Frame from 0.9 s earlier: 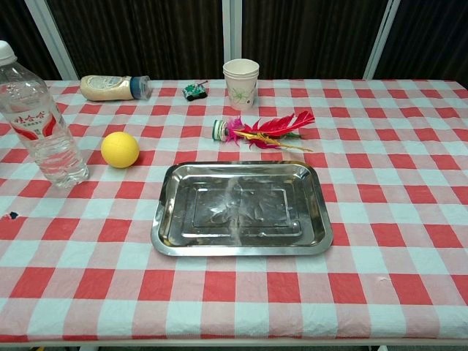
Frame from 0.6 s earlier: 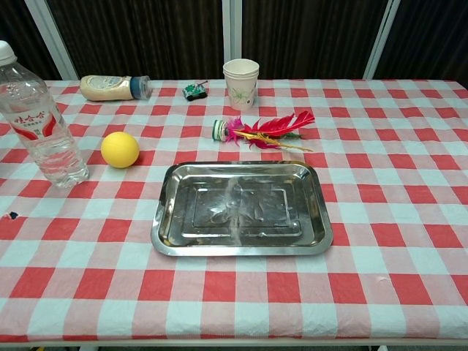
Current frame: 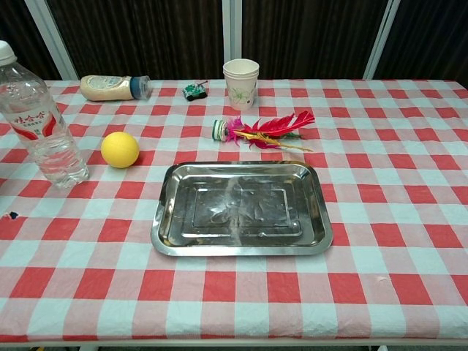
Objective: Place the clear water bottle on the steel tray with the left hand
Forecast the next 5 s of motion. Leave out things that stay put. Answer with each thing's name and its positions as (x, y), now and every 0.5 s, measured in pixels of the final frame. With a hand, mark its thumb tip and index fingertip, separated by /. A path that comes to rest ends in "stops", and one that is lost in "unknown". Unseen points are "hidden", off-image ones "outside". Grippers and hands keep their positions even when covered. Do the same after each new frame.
clear water bottle with red label: (38, 121) (38, 121) (39, 121) (42, 124) (47, 85) (38, 37) (29, 26) (34, 7) (60, 40) (45, 23) (75, 38)
left robot hand: outside (26, 110)/(1, 76) (51, 118)/(29, 78) (65, 120)/(49, 95) (71, 77)/(53, 58) (62, 24)/(43, 16) (50, 8)/(31, 0) outside (83, 29)/(63, 10) outside (138, 45)/(114, 27)

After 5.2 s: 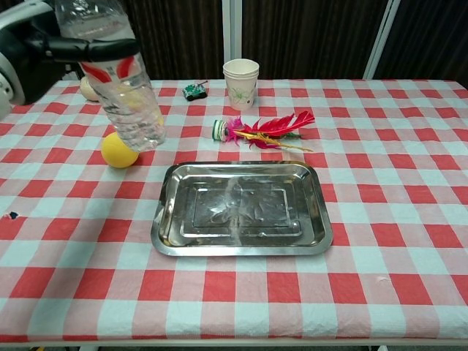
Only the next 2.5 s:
clear water bottle with red label: (113, 63) (169, 106) (175, 134) (184, 145) (194, 149) (194, 149)
left robot hand: (138, 45)/(114, 27) (200, 99)/(173, 78) (202, 127)/(176, 104) (206, 118)/(173, 79) (165, 7)/(117, 0) outside

